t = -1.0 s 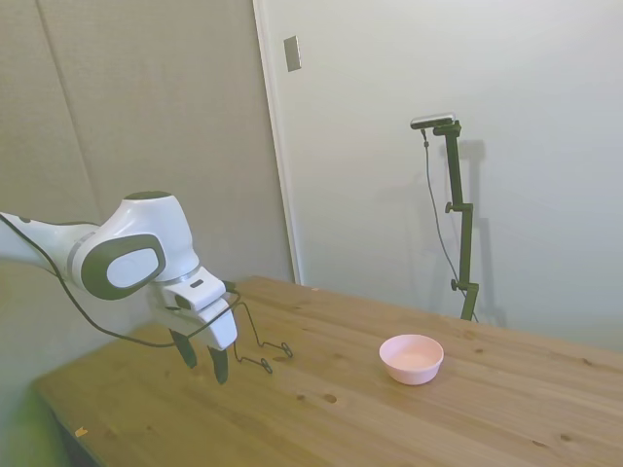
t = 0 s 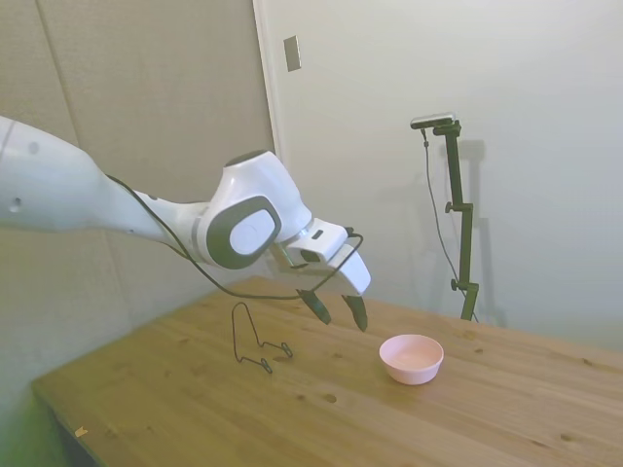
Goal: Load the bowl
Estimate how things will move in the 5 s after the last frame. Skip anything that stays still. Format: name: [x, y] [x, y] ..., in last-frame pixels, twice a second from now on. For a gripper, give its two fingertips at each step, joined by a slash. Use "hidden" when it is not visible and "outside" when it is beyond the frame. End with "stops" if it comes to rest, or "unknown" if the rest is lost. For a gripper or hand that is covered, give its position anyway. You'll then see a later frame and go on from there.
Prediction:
pink bowl: [412, 359] [412, 359] [412, 359] [412, 359] [412, 360] [398, 354] [327, 316] [295, 322] [262, 319] stops
gripper: [361, 324]/[329, 318] [395, 345]/[365, 338] [404, 356]/[375, 348] [402, 359]/[379, 352] [397, 357]/[387, 353] [388, 347]/[388, 347] [313, 302]/[313, 302] [282, 308]/[282, 308] [240, 299]/[240, 299] [242, 299]/[242, 299] [245, 303]/[245, 303]

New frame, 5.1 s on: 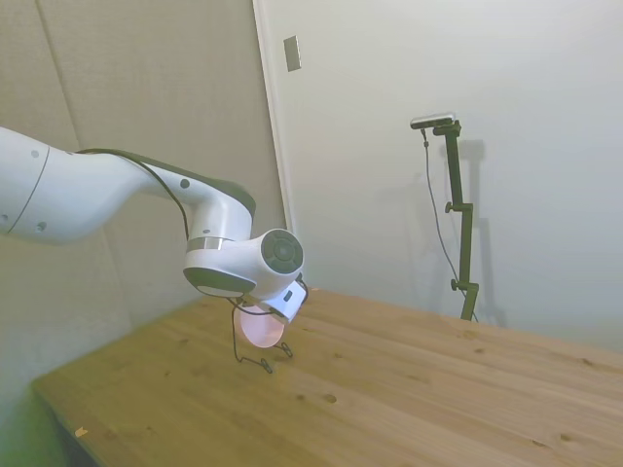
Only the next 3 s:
gripper: [245, 303]/[245, 303] [247, 305]/[247, 305] [247, 311]/[247, 311] [246, 314]/[246, 314] [247, 317]/[244, 315] [256, 308]/[240, 296] [259, 321]/[234, 300]

